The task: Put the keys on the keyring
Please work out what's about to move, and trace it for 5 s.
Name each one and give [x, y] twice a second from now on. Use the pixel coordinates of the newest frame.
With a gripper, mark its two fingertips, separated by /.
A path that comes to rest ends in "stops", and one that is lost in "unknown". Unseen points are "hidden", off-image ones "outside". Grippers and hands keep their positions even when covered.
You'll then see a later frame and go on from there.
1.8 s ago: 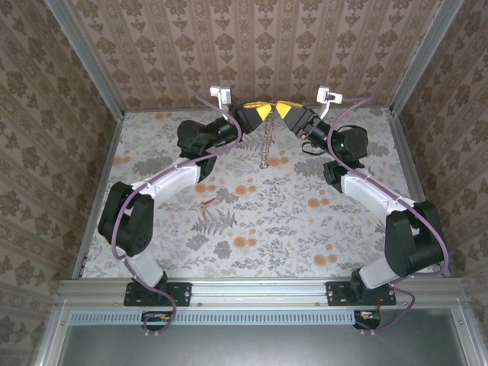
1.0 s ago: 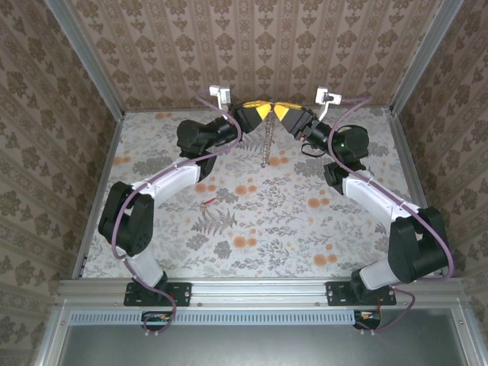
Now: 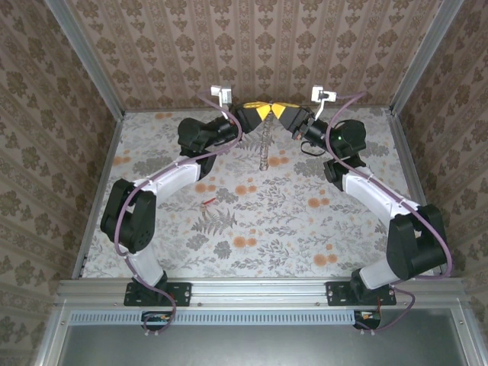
large metal keyring with small rings: [266, 138] [266, 136] [270, 139] [274, 139] [273, 140] [272, 138] [271, 140] [272, 140] [273, 143] [266, 154] [255, 157]
robot's left gripper: [269, 108]/[269, 108] [256, 103]/[257, 110] [249, 105]/[250, 111] [260, 110]/[260, 114] [267, 109]/[267, 113] [270, 109]/[270, 113] [271, 110]/[271, 113] [272, 112]/[272, 113] [271, 114]/[271, 114] [260, 127]/[260, 127] [253, 140]/[253, 140]
robot's right gripper: [273, 106]/[273, 106] [275, 107]/[275, 107] [277, 110]/[277, 110] [282, 106]/[282, 106] [282, 106]/[282, 106] [279, 107]/[279, 107] [279, 108]/[279, 108] [278, 108]/[278, 108] [283, 106]/[283, 105] [294, 127]/[296, 128] [282, 158]/[286, 159]

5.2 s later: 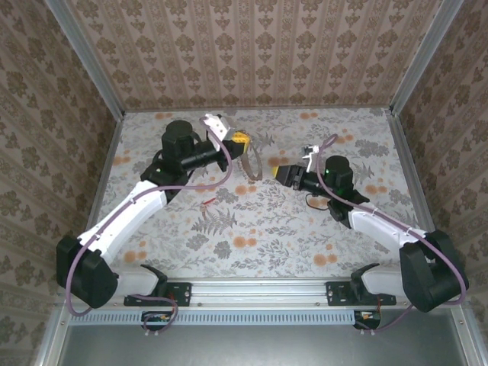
large metal keyring with small rings: [250, 156] [214, 136] [185, 136] [173, 133] [161, 130] [162, 134] [161, 134] [157, 134] [158, 135] [181, 138] [198, 146]
key with red tag: [207, 206] [207, 206] [207, 206] [207, 206] [207, 206] [207, 206] [207, 206] [207, 206] [206, 208] [244, 203] [262, 206]
robot's left gripper: [248, 139]/[248, 139] [208, 121]/[208, 121] [168, 113]/[168, 113] [154, 113]/[154, 113] [147, 112]/[147, 112] [143, 115]/[143, 115] [142, 117]/[142, 117] [142, 116]/[142, 116] [143, 116]/[143, 116] [163, 121]/[163, 121] [199, 130]/[199, 130]
robot's right gripper: [272, 169]/[278, 170] [236, 196]/[245, 194] [211, 211]/[219, 204] [204, 207]/[212, 202] [203, 213]/[212, 209] [200, 208]/[210, 205] [202, 207]/[209, 204] [198, 206]/[204, 203] [201, 204]/[202, 204] [240, 197]/[240, 197] [274, 209]/[274, 209]

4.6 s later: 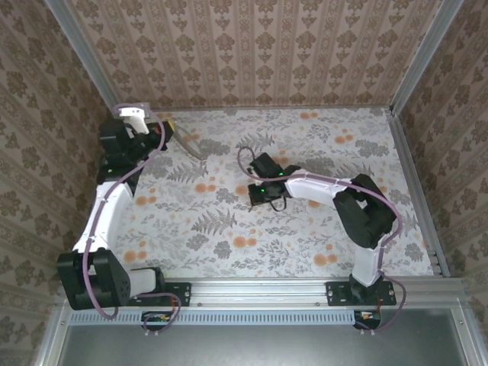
large metal keyring with small rings: [187, 139] [201, 148] [216, 158] [225, 162] [223, 159] [218, 159] [219, 160] [220, 160] [222, 162] stops
key with red tag: [254, 201] [263, 207] [273, 213] stops
robot's left gripper: [171, 122]/[171, 122] [204, 132]/[204, 132] [209, 140]/[209, 140] [210, 141]/[210, 141] [211, 141]/[211, 141] [211, 142]/[211, 142] [211, 142]/[211, 142] [212, 142]/[212, 142] [212, 143]/[212, 143] stops
robot's right gripper: [253, 198]/[253, 198] [274, 209]/[277, 208] [271, 202]/[285, 200] [277, 214]/[286, 213] [277, 214]/[283, 214] [276, 213]/[281, 213] stops

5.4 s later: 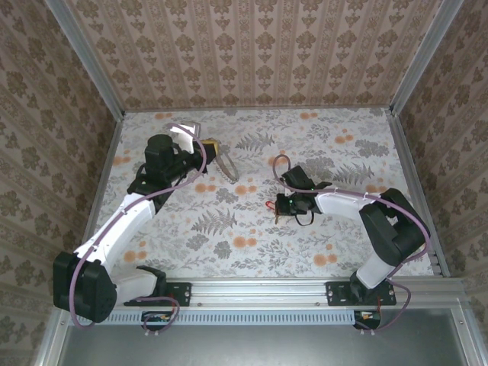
large metal keyring with small rings: [225, 161] [237, 166] [249, 170] [259, 173] [266, 173] [269, 174] stops
key with red tag: [273, 210] [279, 189] [284, 169] [287, 159] [283, 161] [279, 162] stops
robot's left gripper: [216, 144]/[216, 144] [222, 146]/[222, 146] [241, 150]/[241, 150] [259, 154]/[259, 154] [270, 157]/[270, 157] stops
robot's right gripper: [278, 209]/[278, 209] [280, 190]/[280, 190] [286, 165]/[287, 165] [292, 154]/[293, 154] [289, 157]/[290, 156] [280, 160]/[280, 159] [274, 160]/[275, 160] [277, 159]/[277, 159] [277, 158]/[277, 157] stops

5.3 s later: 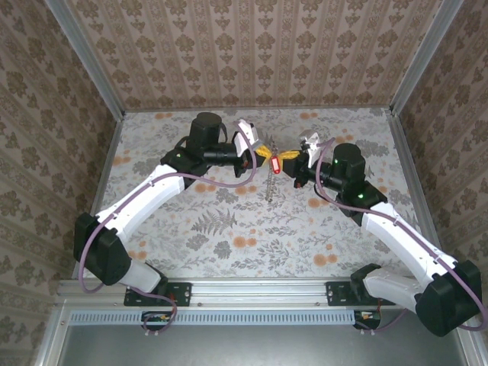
large metal keyring with small rings: [271, 175] [272, 174] [272, 173] [272, 172] [272, 171] [272, 170] [272, 168] [273, 165] stops
key with red tag: [276, 162] [276, 162] [275, 161] [275, 161] [276, 160] [277, 160] [277, 158] [278, 156] [281, 154] stops
robot's left gripper: [271, 156]/[271, 156] [272, 156]/[272, 156] [272, 157]/[272, 157] [272, 156]/[272, 156] [272, 155]/[272, 155] [271, 155]/[271, 155] [273, 151]/[273, 151] [274, 146]/[274, 146] [275, 143]/[275, 143] stops
robot's right gripper: [279, 157]/[280, 156] [281, 156]/[281, 156] [279, 155]/[280, 155] [278, 154]/[278, 154] [279, 153]/[279, 153] [279, 154]/[279, 154] [279, 153]/[280, 153] [280, 153]/[281, 153] [284, 151]/[284, 150] [283, 150]/[284, 150] [283, 152]/[288, 148]

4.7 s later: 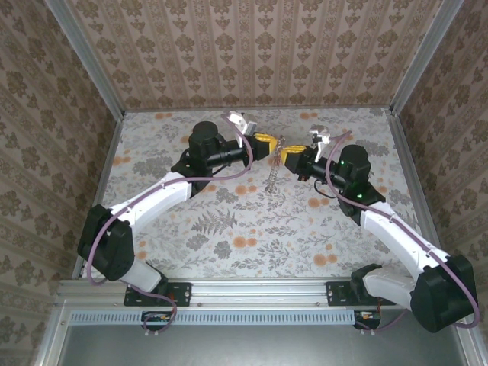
large metal keyring with small rings: [274, 164] [275, 163] [274, 163] [275, 163] [273, 165] [279, 158] [267, 156] [266, 153] [264, 148] [264, 149] [265, 152]
key with red tag: [280, 152] [279, 151] [280, 151] [279, 151] [278, 152] [283, 148] [274, 143] [273, 141] stops
robot's left gripper: [275, 141]/[275, 141] [275, 139]/[275, 139] [275, 139]/[275, 139] [275, 139]/[275, 139] [274, 138]/[274, 138] [249, 123]/[256, 129] [241, 117]/[246, 126] [249, 125]/[251, 131] [255, 120]/[256, 125] [259, 115]/[259, 118] [263, 120]/[263, 123]
robot's right gripper: [281, 152]/[283, 150] [288, 146]/[294, 142] [281, 137]/[285, 134] [278, 138]/[280, 136] [279, 138]/[279, 138] [282, 133]/[283, 133] [274, 128]/[274, 127] [272, 127]/[272, 127] [268, 121]/[268, 121] stops

